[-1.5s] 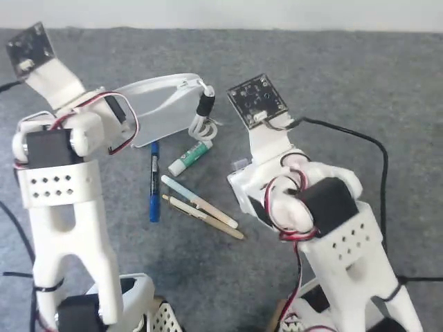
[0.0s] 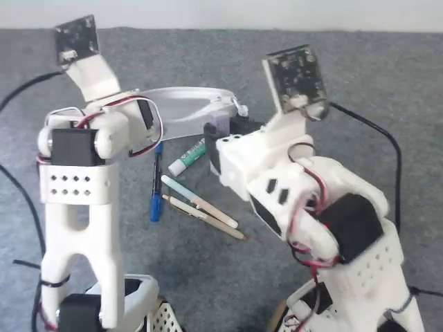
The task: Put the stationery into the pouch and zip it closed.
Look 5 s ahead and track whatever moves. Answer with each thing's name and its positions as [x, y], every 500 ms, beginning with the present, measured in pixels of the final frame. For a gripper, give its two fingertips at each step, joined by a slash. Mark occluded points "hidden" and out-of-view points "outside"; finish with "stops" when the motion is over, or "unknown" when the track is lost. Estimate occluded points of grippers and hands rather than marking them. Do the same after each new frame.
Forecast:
translucent zipper pouch: [183, 114] [184, 114] [184, 115] [185, 115] [185, 115] [185, 115] [185, 115] [185, 116] [185, 119] [183, 123] [181, 127]
purple eraser: [220, 133] [218, 118] [215, 102] [212, 91] [207, 86] [199, 84] [195, 87] [193, 93] [196, 106] [203, 120] [207, 133]
right gripper: [209, 127]/[230, 121] [205, 111]/[227, 106] [200, 95]/[223, 90] [196, 83]/[219, 79] [191, 80]/[214, 75] [185, 77]/[207, 72] [182, 82]/[203, 76] [181, 88]/[201, 82] [184, 102]/[203, 94] [191, 117]/[208, 109] [194, 131]/[210, 121]

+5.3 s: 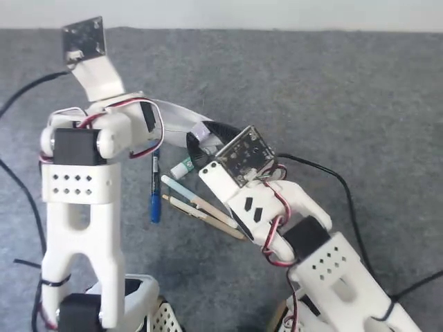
translucent zipper pouch: [179, 127] [179, 126] [180, 124] [182, 125] [168, 116] [139, 113] [107, 113] [84, 114] [78, 115] [60, 116] [52, 119]
purple eraser: [203, 135] [194, 133] [189, 122] [179, 117] hidden hidden hidden hidden hidden hidden hidden
left gripper: [141, 113]/[143, 121] [139, 113]/[141, 120] [141, 114]/[143, 122] [144, 115]/[146, 122] [122, 111]/[126, 119] [92, 113]/[97, 120] [62, 116]/[67, 122] [41, 120]/[47, 125] [36, 122]/[41, 127] [20, 128]/[25, 133] [11, 131]/[17, 136]
right gripper: [189, 134]/[204, 122] [182, 132]/[194, 120] [181, 124]/[195, 112] [189, 134]/[208, 117] [203, 145]/[223, 127] [200, 156]/[219, 138] [193, 167]/[211, 149] [185, 175]/[202, 158] [177, 181]/[194, 165] [173, 184]/[188, 167] [172, 184]/[186, 168]

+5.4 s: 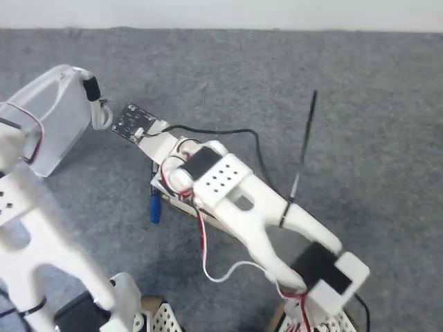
translucent zipper pouch: [51, 118] [51, 118] [51, 118] [51, 118] [51, 118] [51, 118] [51, 118] [60, 113] [76, 102] [75, 104] [92, 106]
pastel blue and pink pen: hidden hidden hidden [199, 202] [199, 202] [199, 202] [200, 202] [202, 200] [204, 196] [206, 191] [218, 192]
left gripper: [11, 131]/[17, 136] [11, 131]/[17, 136] [11, 131]/[17, 136] [11, 131]/[17, 136] [11, 131]/[17, 136] [11, 131]/[17, 136] [11, 131]/[17, 136] [18, 126]/[24, 131] [33, 115]/[38, 120] [33, 116]/[38, 122] [47, 115]/[53, 120]
right gripper: [172, 186]/[185, 169] [172, 192]/[183, 175] [173, 194]/[184, 177] [173, 194]/[184, 178] [175, 194]/[185, 178] [177, 195]/[186, 181] [179, 193]/[186, 183] [181, 190]/[187, 181] [181, 184]/[187, 176] [181, 178]/[188, 170] [192, 174]/[200, 167]

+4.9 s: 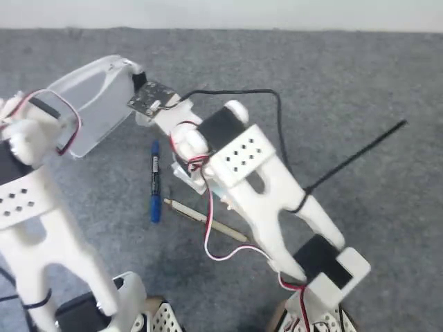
translucent zipper pouch: [91, 105] [94, 111] [99, 116] [113, 113] [113, 113] [113, 113] [114, 118] stops
pastel blue and pink pen: [217, 190] [225, 198] [232, 204] [234, 202] [236, 203] [232, 198] [205, 183] [184, 150] [163, 117] [148, 91] [141, 62]
left gripper: [47, 114]/[53, 120] [49, 117]/[54, 122] [53, 118]/[59, 124] [67, 116]/[73, 122] stops
right gripper: [190, 174]/[198, 166] [198, 177]/[207, 169] [204, 179]/[214, 171] [203, 175]/[213, 167] [204, 176]/[216, 167] [203, 166]/[217, 158] [188, 145]/[203, 139] [172, 110]/[189, 105] [156, 75]/[175, 72] [144, 49]/[165, 46] [140, 21]/[162, 19]

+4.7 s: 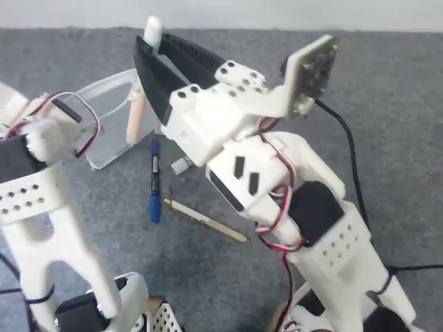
pastel blue and pink pen: [142, 82] [140, 48] [132, 40] [129, 46] [125, 64] [123, 73] [125, 96] [127, 111] [127, 111] hidden hidden
right gripper: [139, 39]/[162, 37] [141, 9]/[162, 7] [132, 3]/[150, 3] [125, 8]/[143, 6] [109, 39]/[125, 34] [105, 52]/[120, 46] [108, 81]/[123, 74] [113, 97]/[127, 88] [114, 98]/[129, 87] [118, 101]/[137, 85] [121, 99]/[142, 81]

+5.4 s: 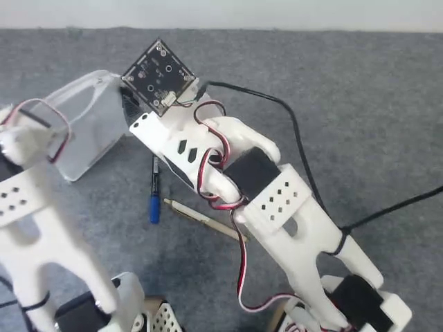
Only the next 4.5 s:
translucent zipper pouch: [83, 123] [76, 124] [74, 124] [73, 124] [73, 124] [73, 124] [53, 129] stops
left gripper: [38, 125]/[44, 131] [31, 127]/[37, 133] [30, 128]/[35, 133] [29, 128]/[35, 133] [29, 128]/[35, 133] [29, 128]/[35, 133] [10, 137]/[15, 142] stops
right gripper: [123, 90]/[143, 72] [135, 111]/[155, 92] [164, 135]/[183, 117] [185, 160]/[203, 143] [193, 179]/[210, 163] [195, 189]/[211, 172] [197, 199]/[211, 182] [194, 205]/[207, 189] [191, 212]/[203, 195] [189, 217]/[200, 200]

